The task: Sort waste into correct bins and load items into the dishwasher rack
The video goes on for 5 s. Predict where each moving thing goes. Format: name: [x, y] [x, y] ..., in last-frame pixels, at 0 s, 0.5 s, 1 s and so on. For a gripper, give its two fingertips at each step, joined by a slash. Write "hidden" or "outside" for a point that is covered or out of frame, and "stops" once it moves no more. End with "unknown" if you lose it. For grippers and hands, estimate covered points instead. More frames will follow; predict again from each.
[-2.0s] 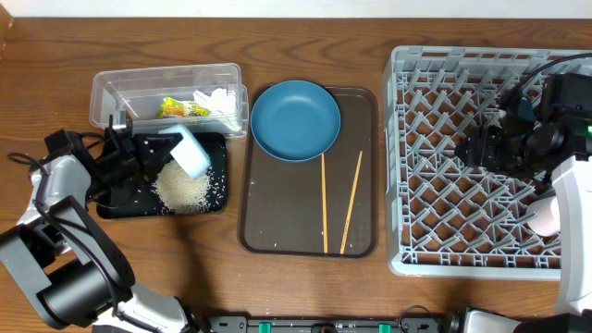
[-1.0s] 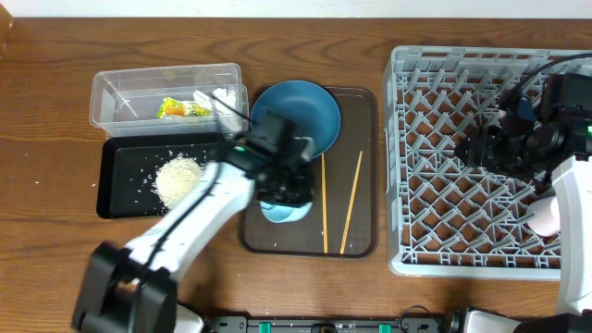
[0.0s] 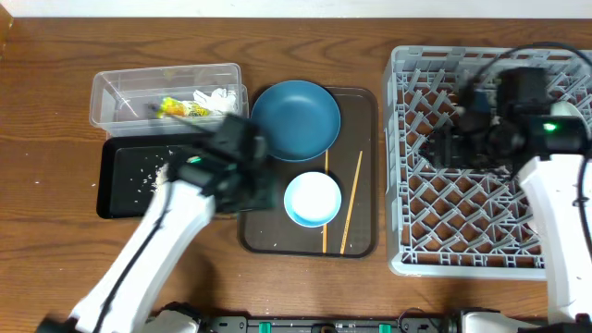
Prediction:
light blue bowl: [312, 199] [312, 199] [312, 199] [375, 160] [439, 122] [493, 92] [506, 100] [519, 107] [527, 115] [516, 124] [504, 133]
robot's left gripper: [250, 199]/[275, 198] [189, 204]/[220, 196] stops
robot's right gripper: [419, 151]/[446, 151] [350, 172]/[375, 161] [334, 193]/[354, 188] [341, 195]/[341, 195] [433, 127]/[433, 127] [573, 96]/[573, 96] [580, 110]/[580, 110] [552, 119]/[552, 119] [519, 136]/[527, 136] [482, 137]/[505, 140] [381, 159]/[381, 159]

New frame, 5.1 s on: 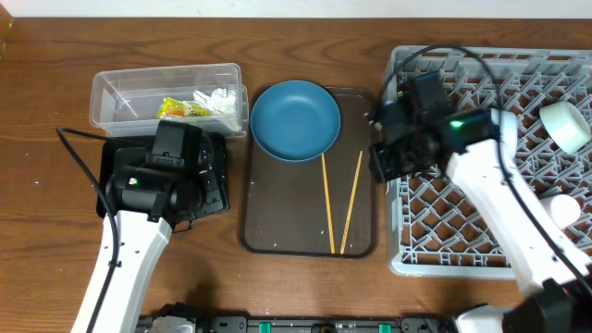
light blue bowl: [502, 135] [502, 135] [523, 137] [525, 137] [525, 137] [531, 136] [536, 135] stops
grey dishwasher rack: [496, 162] [496, 162] [516, 164] [518, 164] [518, 164] [522, 162] stops
robot's right gripper: [371, 167]/[371, 167] [392, 177]/[392, 177] [418, 166]/[418, 166] [415, 138]/[415, 138] [409, 127]/[409, 127] [418, 116]/[418, 116] [421, 120]/[423, 120] [458, 171]/[458, 171] [495, 224]/[495, 224] [511, 244]/[511, 244] [536, 260]/[536, 260]

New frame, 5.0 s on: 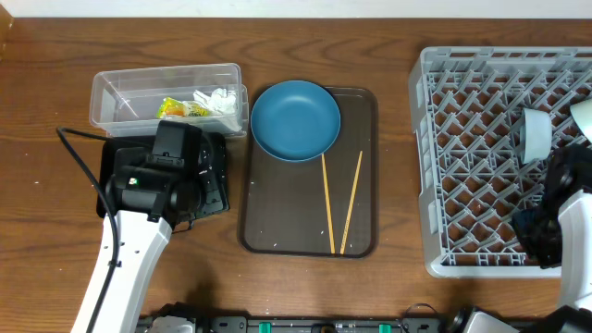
robot's right gripper: [536, 260]/[536, 260] [531, 259]/[531, 259] [527, 253]/[527, 253] [527, 248]/[527, 248] [526, 245]/[526, 245] [526, 240]/[526, 240] [526, 232]/[526, 232] [517, 237]/[517, 237] [490, 193]/[490, 193] [420, 198]/[420, 198] [431, 212]/[431, 212]

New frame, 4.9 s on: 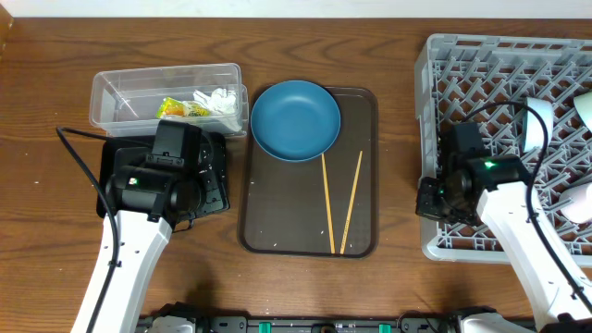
dark blue plate: [295, 120] [295, 120] [295, 120] [295, 120] [295, 120] [295, 120] [334, 91] [382, 55] [427, 53] [470, 58] [497, 66]
robot's right gripper: [431, 212]/[431, 212] [430, 206]/[430, 206] [368, 160]/[387, 161] [344, 122]/[358, 123] [327, 129]/[340, 130] [334, 131]/[341, 133] [342, 127]/[342, 127] [426, 56]/[426, 56] [554, 42]/[554, 42] [551, 69]/[551, 69] [522, 73]/[522, 73]

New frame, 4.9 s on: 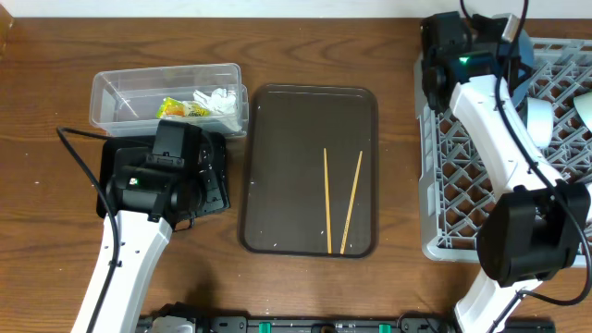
dark blue plate: [504, 63] [467, 77] [438, 90] [441, 99] stops
wooden chopstick: [352, 203] [352, 203] [352, 203] [352, 203] [352, 203] [352, 203] [352, 203] [350, 203] [356, 183] [392, 177] [436, 176]
robot's right gripper: [528, 73]/[528, 73] [496, 82]/[496, 82] [461, 102]/[470, 101] [418, 99]/[442, 98] [361, 136]/[372, 133] [343, 177]/[343, 177] [345, 201]/[354, 200] [350, 205]/[350, 205] [352, 191]/[352, 191] [426, 172]/[426, 172] [476, 165]/[476, 165]

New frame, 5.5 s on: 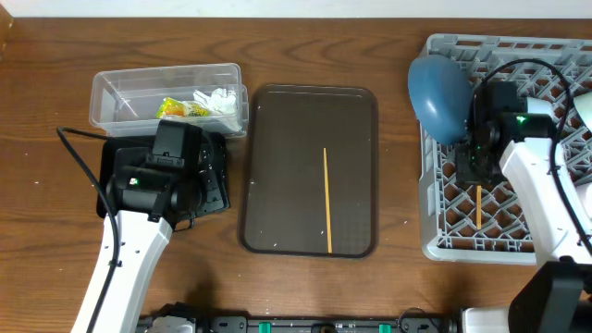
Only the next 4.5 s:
wooden chopstick: [327, 201] [327, 201] [327, 201] [327, 201] [331, 203] [386, 154] [471, 171] [479, 181] [473, 191] [472, 192]
wooden chopstick: [479, 176] [472, 193] stops
robot's right gripper: [478, 176]/[479, 176] [470, 176]/[484, 176] [382, 147]/[398, 144] [321, 189]/[334, 185] [331, 198]/[331, 198] [393, 153]/[393, 153] [482, 162]/[482, 162] [478, 176]/[478, 176] [472, 182]/[477, 182] [473, 156]/[489, 158]

